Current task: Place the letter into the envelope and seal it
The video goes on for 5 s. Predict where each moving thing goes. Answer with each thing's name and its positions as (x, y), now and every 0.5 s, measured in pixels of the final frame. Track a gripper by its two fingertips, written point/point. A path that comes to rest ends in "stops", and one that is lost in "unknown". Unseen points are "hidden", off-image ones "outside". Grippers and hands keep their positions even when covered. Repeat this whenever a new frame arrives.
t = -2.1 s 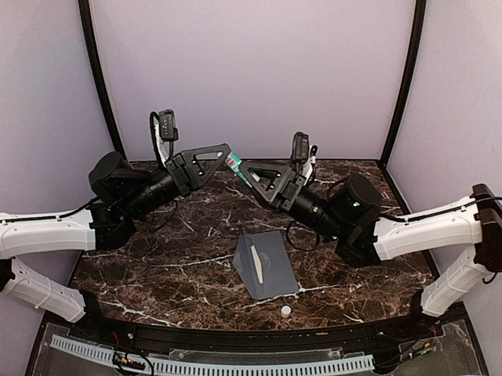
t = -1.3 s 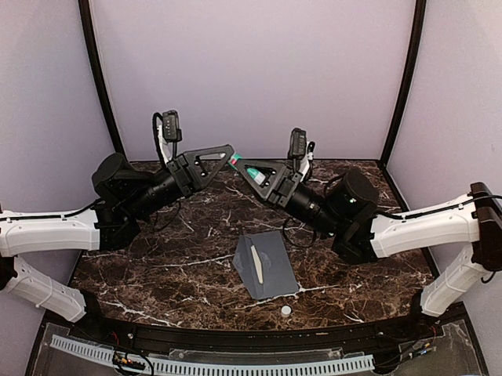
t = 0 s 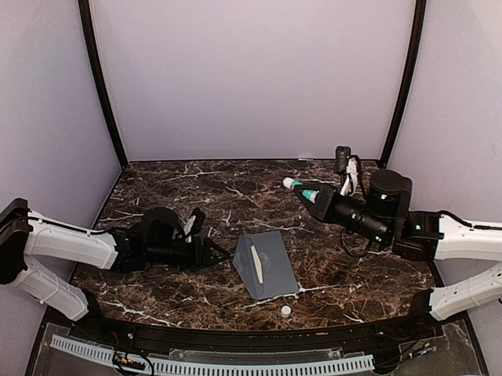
green and white glue stick: (302, 190) (307, 190) (311, 191) (313, 195) (308, 213) (286, 240) (282, 248) (278, 256) (275, 263) (270, 270) (263, 276)
grey envelope: (266, 265) (266, 265) (266, 265) (267, 266) (267, 267) (261, 281) (260, 281) (259, 281) (259, 282) (256, 284) (254, 286)
folded cream letter: (258, 264) (258, 264) (258, 264) (258, 265) (260, 264) (256, 277) (255, 277) (255, 277) (255, 277) (252, 280) (251, 281)
robot's left gripper: (218, 259)/(229, 255) (230, 266)/(238, 261) (239, 263)/(244, 260) (242, 265)/(243, 265) (245, 257)/(245, 257) (238, 269)/(238, 269) stops
robot's right gripper: (297, 187)/(301, 188) (303, 186)/(307, 187) (308, 187)/(312, 188) (309, 190)/(313, 191) (304, 212)/(310, 212) (281, 241)/(286, 240) (273, 260)/(278, 258) (272, 266)/(277, 264) (271, 268)/(276, 267) (267, 278)/(273, 275) (259, 285)/(265, 282)

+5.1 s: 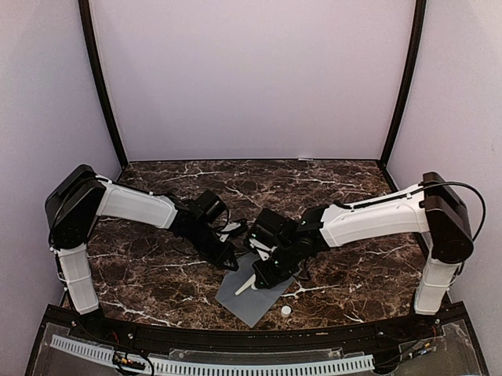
green and white glue stick: (262, 277) (264, 274) (266, 271) (269, 263) (272, 256) (269, 263) (266, 274) (264, 280) (266, 275) (270, 265) (273, 259)
grey envelope: (254, 286) (257, 284) (259, 281) (260, 279) (261, 277) (259, 281) (256, 285) (256, 287) (257, 285) (260, 281) (261, 279)
robot's right gripper: (258, 286)/(264, 283) (259, 285)/(264, 283) (264, 277)/(269, 275) (268, 266)/(274, 264) (270, 262)/(276, 260) (268, 271)/(273, 268) (264, 283)/(270, 280) (262, 288)/(267, 285) (266, 282)/(271, 279) (270, 272)/(275, 269) (272, 265)/(278, 262)

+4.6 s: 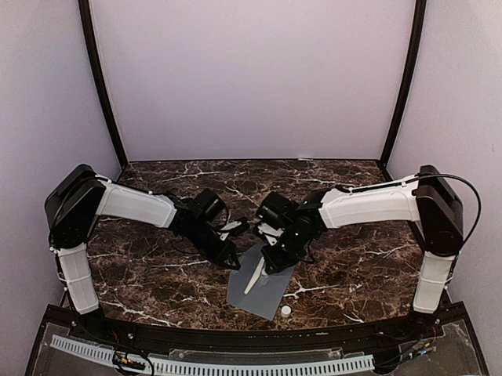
green and white glue stick: (271, 262) (274, 258) (273, 262) (268, 274) (265, 281) (266, 280) (271, 269) (276, 261) (278, 255) (285, 245) (296, 232)
grey envelope: (261, 280) (261, 279) (260, 282) (257, 286) (254, 288) (256, 287) (260, 279) (263, 276) (262, 273) (261, 268) (259, 265)
folded cream letter: (256, 276) (256, 276) (255, 278) (253, 282) (251, 283) (252, 282) (256, 275) (257, 272) (257, 269) (255, 263) (252, 262)
robot's left gripper: (238, 268)/(239, 268) (238, 268)/(239, 268) (238, 268)/(238, 268) (237, 269)/(237, 269) (237, 270)/(237, 270) (237, 270)/(237, 270) (239, 267)/(239, 267) (240, 267)/(240, 267) (240, 267)/(240, 267) (236, 262)/(237, 262) (234, 255)/(234, 255)
robot's right gripper: (271, 270)/(276, 268) (273, 265)/(278, 262) (272, 272)/(278, 269) (267, 283)/(272, 280) (263, 290)/(268, 287) (264, 288)/(269, 285) (273, 275)/(278, 272) (276, 266)/(281, 264) (276, 264)/(282, 262) (279, 243)/(284, 242) (294, 237)/(300, 236)

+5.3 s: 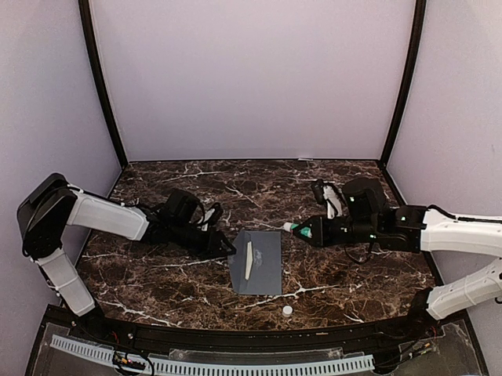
green and white glue stick: (300, 230) (300, 219) (299, 212) (291, 216) (286, 217) (284, 217) (283, 220) (282, 223) (282, 232) (282, 243) (284, 242)
robot's left gripper: (227, 253)/(235, 251) (219, 230)/(231, 227) (257, 216)/(262, 216) (269, 217)/(274, 214) (276, 220)/(278, 218) (277, 218)/(278, 215) (277, 217)/(278, 212) (277, 215)/(277, 213) (278, 227)/(279, 226) (282, 239)/(283, 237) (258, 229)/(265, 226)
robot's right gripper: (295, 230)/(300, 230) (296, 218)/(299, 218) (293, 210)/(295, 210) (285, 217)/(287, 216) (279, 220)/(280, 218) (278, 219)/(279, 217) (278, 221)/(279, 219) (277, 223)/(279, 221) (273, 237)/(277, 231) (269, 259)/(271, 256) (271, 254)/(273, 252)

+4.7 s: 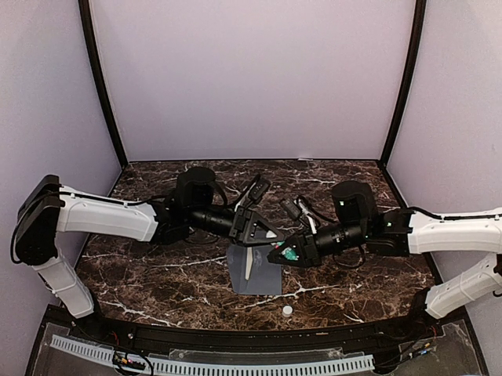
green and white glue stick: (282, 245) (285, 240) (283, 239) (284, 247) (283, 255) (283, 256) (286, 253) (287, 244) (279, 237) (266, 246) (262, 252)
robot's left gripper: (281, 240)/(283, 238) (225, 216)/(233, 212) (205, 244)/(212, 242) (228, 251)/(233, 251) (245, 255)/(247, 254) (258, 255)/(258, 255) (258, 260)/(258, 260) (256, 243)/(257, 243) (243, 255)/(244, 255) (253, 271)/(253, 271) (254, 275)/(254, 275)
robot's right gripper: (269, 259)/(271, 256) (271, 247)/(275, 246) (270, 243)/(274, 243) (273, 253)/(277, 253) (272, 260)/(276, 260) (272, 262)/(276, 262) (273, 261)/(277, 261) (277, 248)/(282, 248) (265, 241)/(270, 240) (257, 253)/(262, 252) (255, 258)/(260, 257)

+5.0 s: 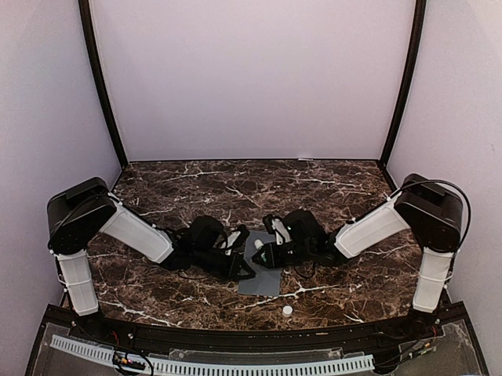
green and white glue stick: (262, 252) (261, 255) (262, 252) (263, 251) (260, 258) (259, 247) (263, 251) (262, 254) (262, 246) (276, 228) (290, 210)
robot's left gripper: (254, 275)/(254, 275) (254, 275)/(254, 275) (254, 275)/(254, 275) (254, 275)/(254, 275) (253, 276)/(254, 276) (254, 276)/(254, 276) (253, 276)/(254, 276) (253, 276)/(254, 276) (253, 276)/(254, 276) (242, 242)/(252, 245) (233, 195)/(240, 199)
robot's right gripper: (254, 258)/(259, 258) (253, 262)/(258, 262) (253, 252)/(258, 252) (255, 259)/(259, 259) (252, 265)/(256, 265) (251, 252)/(256, 253) (254, 259)/(258, 260) (253, 261)/(258, 261) (254, 251)/(258, 252) (265, 223)/(269, 223) (279, 212)/(281, 211)

